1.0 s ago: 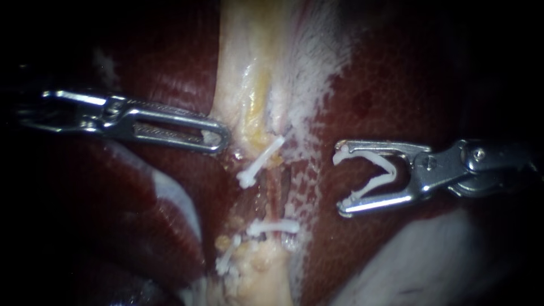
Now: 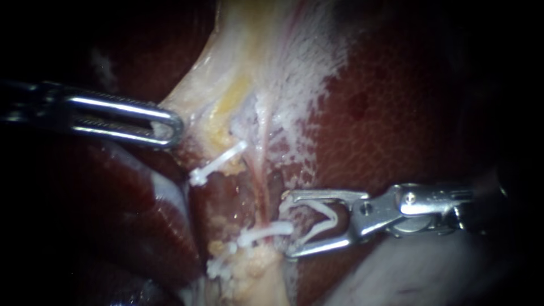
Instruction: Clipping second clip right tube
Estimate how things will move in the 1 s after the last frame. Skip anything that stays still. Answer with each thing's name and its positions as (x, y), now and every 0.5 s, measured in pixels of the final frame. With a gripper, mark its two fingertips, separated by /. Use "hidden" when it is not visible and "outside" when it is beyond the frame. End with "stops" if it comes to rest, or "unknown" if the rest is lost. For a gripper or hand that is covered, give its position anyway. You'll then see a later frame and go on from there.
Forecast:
white surgical clip: (309, 223) (282, 221) (266, 229)
right gripper: (284, 195)/(286, 256) (263, 195)/(258, 254) (246, 203)/(242, 262)

